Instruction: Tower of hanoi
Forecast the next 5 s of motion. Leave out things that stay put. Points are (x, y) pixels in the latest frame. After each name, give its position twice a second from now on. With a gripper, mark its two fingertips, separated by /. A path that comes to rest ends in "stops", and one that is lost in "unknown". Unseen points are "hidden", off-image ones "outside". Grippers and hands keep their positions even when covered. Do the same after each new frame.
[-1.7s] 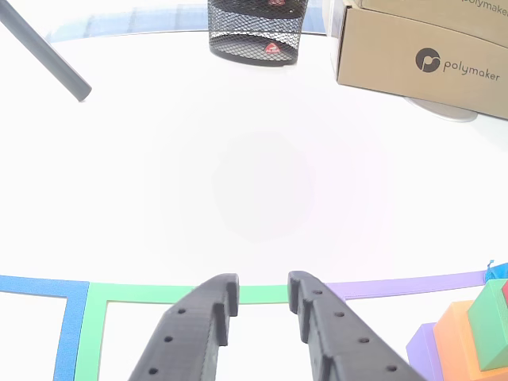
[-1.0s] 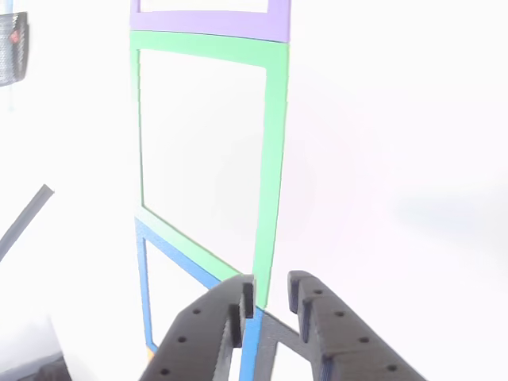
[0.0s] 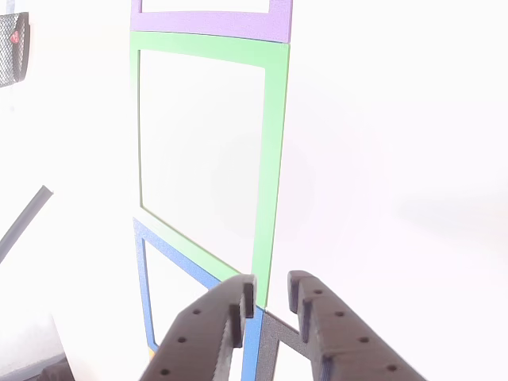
red cube: hidden hidden hidden (376, 171) (292, 310) (231, 368) (180, 368) (198, 361) (169, 327) (201, 301) (231, 312)
green cube: hidden hidden hidden (375, 194) (285, 324) (221, 379) (167, 379) (183, 377) (173, 363) (201, 347) (228, 357)
black robot gripper: (250, 276)/(295, 273) (250, 276)/(295, 273) (250, 276)/(295, 273) (249, 276)/(295, 273) (218, 275)/(295, 273) (139, 277)/(295, 273) (65, 284)/(295, 273) (52, 287)/(295, 273) (52, 287)/(295, 273) (52, 287)/(295, 273) (58, 286)/(295, 272)

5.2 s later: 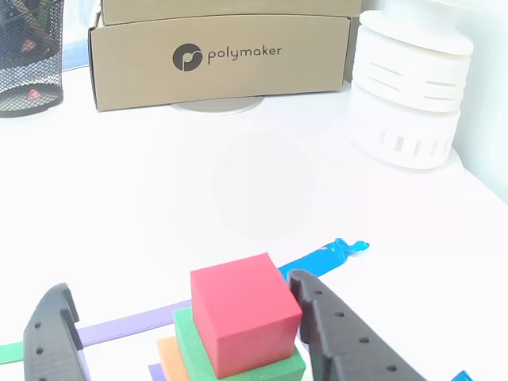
red cube: (246, 314) (256, 317) stops
green cube: (240, 359) (254, 361) (256, 362) (261, 364) (290, 359) (319, 289) (348, 218) (426, 227) (489, 232) (496, 218) (503, 205)
black robot gripper: (62, 285)/(295, 272) (162, 274)/(297, 272) (202, 274)/(298, 272) stops

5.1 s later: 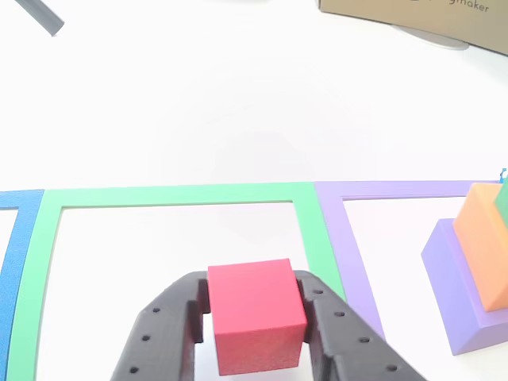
red cube: (256, 317) (256, 317) (257, 318) (250, 335) (229, 376) (198, 317) (131, 237) (83, 253) (54, 359) hidden hidden
green cube: (504, 202) hidden hidden hidden (498, 314) (402, 273) (256, 171) (217, 163) (213, 260) (175, 346) (154, 329)
black robot gripper: (202, 274)/(298, 272) (202, 274)/(298, 272) (186, 274)/(298, 272) (176, 274)/(298, 272) (209, 275)/(295, 273) (248, 276)/(295, 273) (248, 276)/(295, 273) (112, 277)/(295, 273) (47, 288)/(295, 273) (42, 290)/(295, 273) (40, 291)/(295, 273)

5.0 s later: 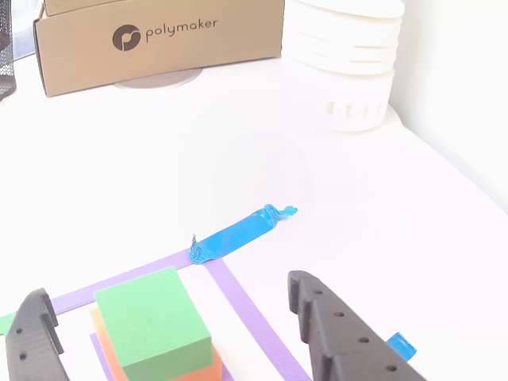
red cube: hidden hidden hidden hidden hidden hidden (162, 376) hidden hidden (351, 235) (416, 305)
green cube: (154, 329) (196, 309) (216, 306) (223, 305) (231, 304) (238, 303) stops
black robot gripper: (40, 291)/(295, 273) (39, 291)/(295, 273) (39, 291)/(295, 273) (82, 285)/(296, 273) (126, 279)/(296, 273) (169, 274)/(297, 272) stops

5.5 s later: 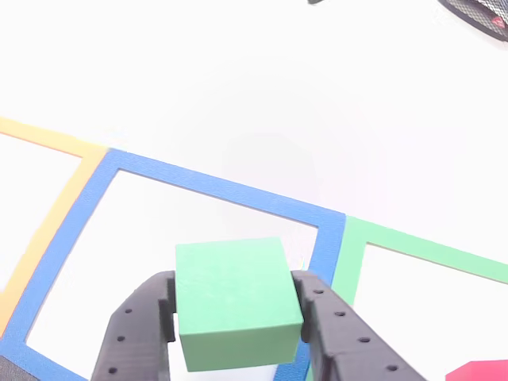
red cube: (480, 375) (500, 369) hidden hidden hidden hidden (263, 216) (199, 178) (165, 225) (162, 253) (175, 281)
green cube: (238, 303) (238, 303) (238, 304) (234, 329) (229, 361) (159, 287) (97, 214) (40, 204) (2, 252) hidden hidden
black robot gripper: (169, 274)/(297, 272) (169, 274)/(297, 272) (169, 274)/(297, 272) (139, 276)/(296, 273) (102, 278)/(295, 273) (194, 277)/(295, 273) (212, 275)/(295, 273) (124, 277)/(295, 273) (73, 283)/(295, 273) stops

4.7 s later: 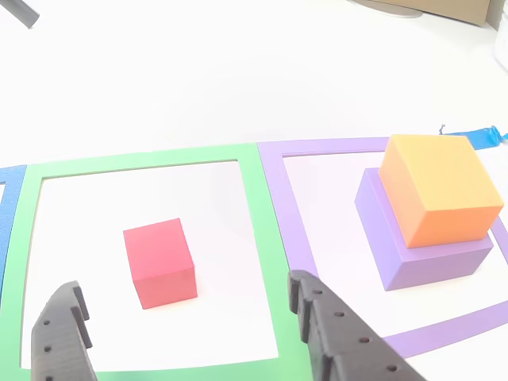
red cube: (160, 264) (185, 292) (212, 303) (238, 296) (249, 293) stops
green cube: hidden hidden hidden hidden hidden hidden hidden hidden (84, 304) (187, 237) (228, 201)
black robot gripper: (73, 283)/(295, 273) (73, 283)/(295, 273) (73, 283)/(295, 273) (81, 281)/(295, 273) (108, 279)/(296, 273) (144, 277)/(296, 273) (180, 275)/(297, 273) (202, 274)/(297, 273) stops

